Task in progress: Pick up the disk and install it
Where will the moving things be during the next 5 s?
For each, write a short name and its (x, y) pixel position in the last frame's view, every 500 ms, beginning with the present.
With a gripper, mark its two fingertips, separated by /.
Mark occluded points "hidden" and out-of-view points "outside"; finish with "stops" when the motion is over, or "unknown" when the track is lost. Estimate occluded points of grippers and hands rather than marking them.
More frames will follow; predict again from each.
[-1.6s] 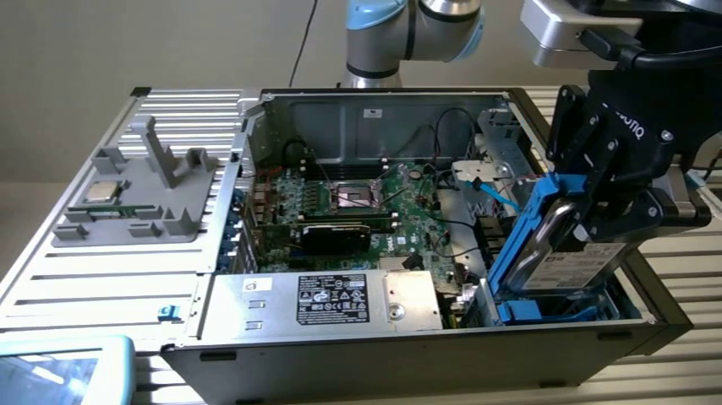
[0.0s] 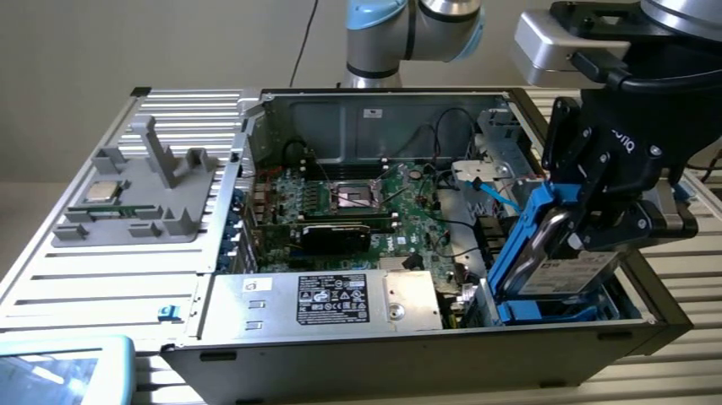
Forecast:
hard disk in blue caddy: (561, 255) (557, 261) (554, 267) (550, 272) (546, 278) (538, 290) (528, 307) stops
gripper: (547, 225)/(560, 251) (547, 227)/(559, 253) (545, 229)/(558, 255) (545, 230)/(557, 256) (544, 231)/(556, 257) (543, 227)/(558, 260) (542, 223)/(560, 263) (542, 223)/(560, 263) (542, 222)/(561, 261) (542, 220)/(563, 263) (548, 214)/(574, 266)

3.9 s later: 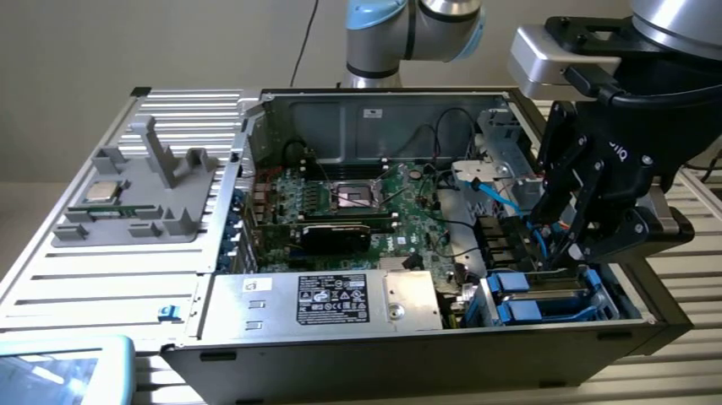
gripper: (542, 222)/(561, 262) (542, 221)/(561, 261) (546, 214)/(571, 266) (558, 213)/(585, 264) (576, 212)/(605, 263) (592, 212)/(621, 262) (586, 213)/(614, 262) (577, 211)/(603, 259) (567, 202)/(589, 246) (562, 197)/(584, 240) (563, 201)/(583, 243)

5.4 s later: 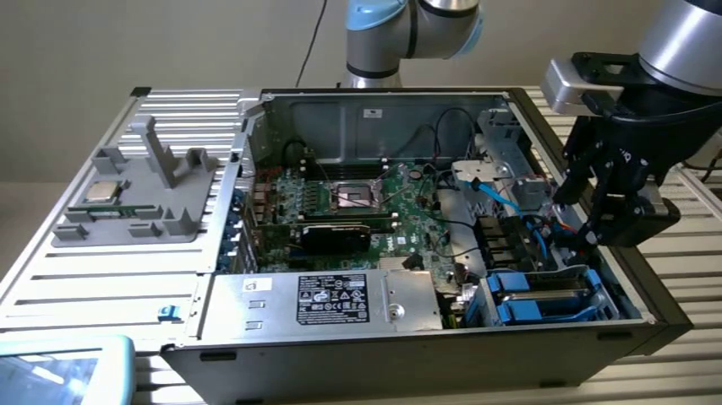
gripper: (564, 203)/(580, 245) (557, 205)/(571, 247) (554, 205)/(568, 247) (555, 205)/(567, 247) (553, 206)/(564, 247) (555, 205)/(566, 247) (556, 205)/(566, 247) (551, 206)/(561, 248) (550, 207)/(558, 249) (548, 208)/(555, 250) (547, 212)/(552, 251)

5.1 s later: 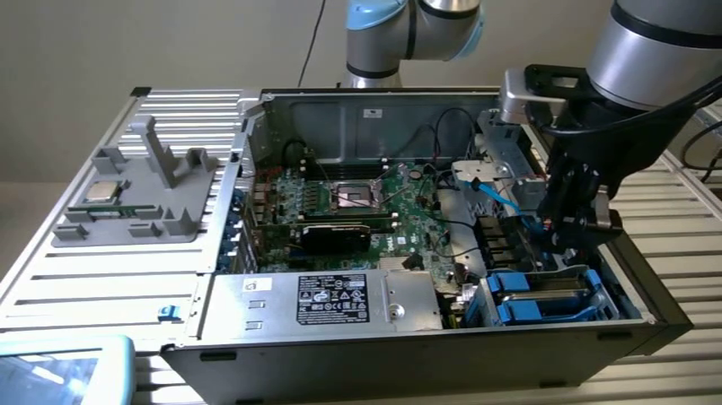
power cable with black connector: (553, 232) (553, 233) (554, 234) (557, 237) (560, 241) (563, 244) (567, 249) (570, 253) (572, 254) (573, 258) (574, 261)
gripper: (547, 215)/(551, 249) (547, 224)/(549, 243) (548, 223)/(550, 242) (547, 222)/(549, 241) (541, 226)/(544, 246) (540, 225)/(543, 244) (543, 226)/(546, 245) (545, 229)/(549, 247) (545, 228)/(549, 247) (544, 231)/(548, 250) (544, 234)/(548, 252)

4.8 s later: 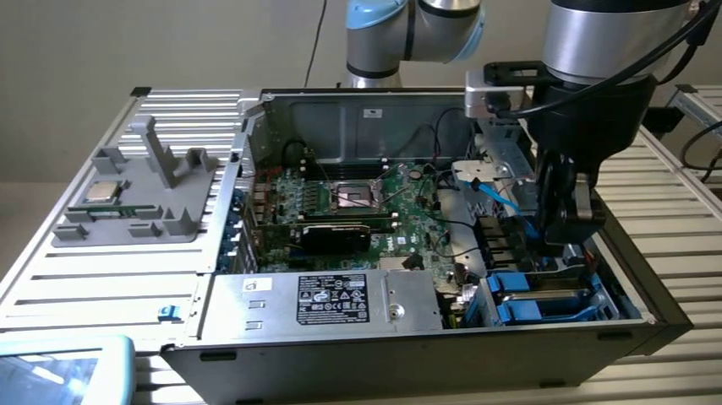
gripper: (544, 233)/(548, 251) (543, 235)/(547, 253) (543, 235)/(547, 254) (543, 235)/(547, 254) (543, 230)/(548, 255) (551, 218)/(557, 243) (563, 209)/(570, 234) (569, 204)/(575, 229) (570, 200)/(577, 225) (592, 193)/(600, 218) (620, 185)/(630, 210)

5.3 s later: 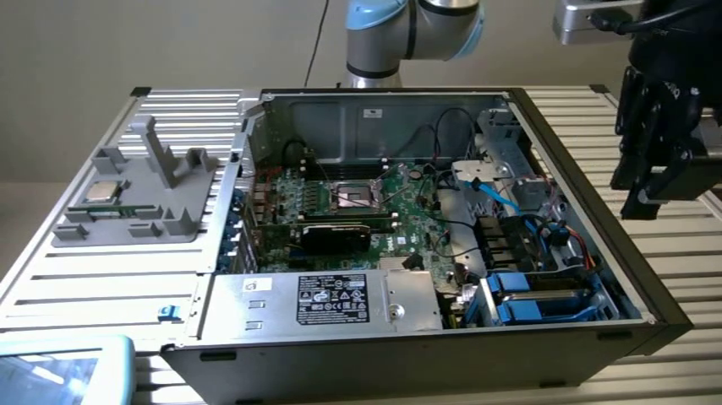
gripper: (625, 188)/(637, 214) (622, 192)/(634, 219) (622, 192)/(634, 219) (622, 192)/(634, 219) (622, 192)/(634, 219) (625, 197)/(638, 224) (627, 201)/(641, 229) (627, 203)/(642, 231) (623, 207)/(640, 235) (608, 206)/(624, 234) (598, 205)/(613, 233)

